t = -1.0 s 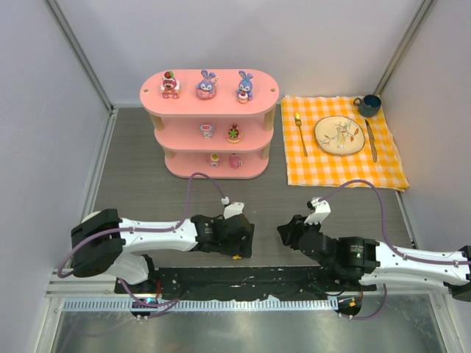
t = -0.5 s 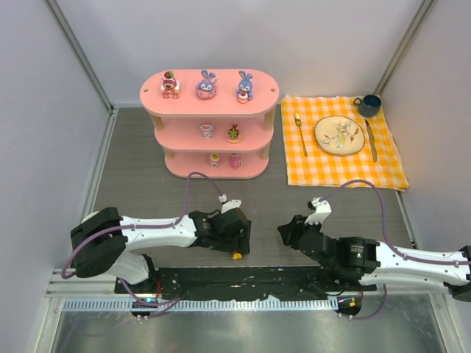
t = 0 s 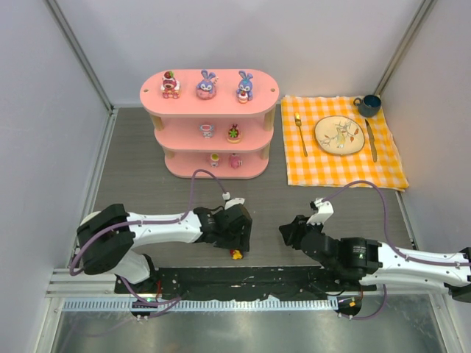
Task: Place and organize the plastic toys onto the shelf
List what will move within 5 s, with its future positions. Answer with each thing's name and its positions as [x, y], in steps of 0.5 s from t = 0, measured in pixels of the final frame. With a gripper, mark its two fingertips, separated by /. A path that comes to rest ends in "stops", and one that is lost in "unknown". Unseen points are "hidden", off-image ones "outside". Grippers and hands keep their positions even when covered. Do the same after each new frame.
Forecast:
dark blue, red and yellow figurine: [238, 249] [238, 245] [226, 226] [196, 188] [176, 155] [175, 138] [179, 134] stops
robot's left gripper: [231, 246]/[248, 248] [233, 246]/[245, 248] [228, 224]/[239, 226] [186, 182]/[199, 183] [157, 144]/[169, 142] [174, 138]/[185, 138] [174, 130]/[186, 132] stops
robot's right gripper: [280, 228]/[289, 227] [282, 228]/[291, 227] [282, 228]/[291, 228] [281, 229]/[290, 228] [280, 225]/[290, 224] [282, 222]/[292, 220] [282, 221]/[292, 219] stops

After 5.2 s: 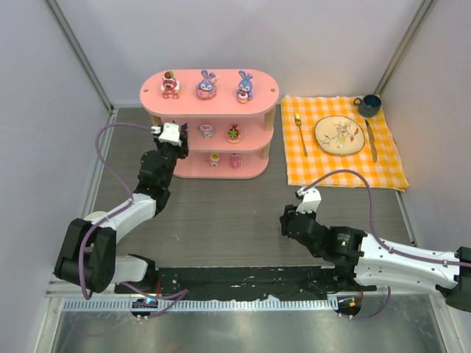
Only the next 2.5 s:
robot's left gripper: [172, 128]/[186, 131] [172, 130]/[188, 134] [166, 129]/[190, 134] [156, 138]/[184, 140] [150, 179]/[172, 171] [145, 198]/[166, 187]
robot's right gripper: [281, 218]/[292, 216] [281, 217]/[292, 216] [281, 217]/[292, 216] [281, 216]/[293, 215] [282, 212]/[302, 210] [290, 209]/[309, 208]

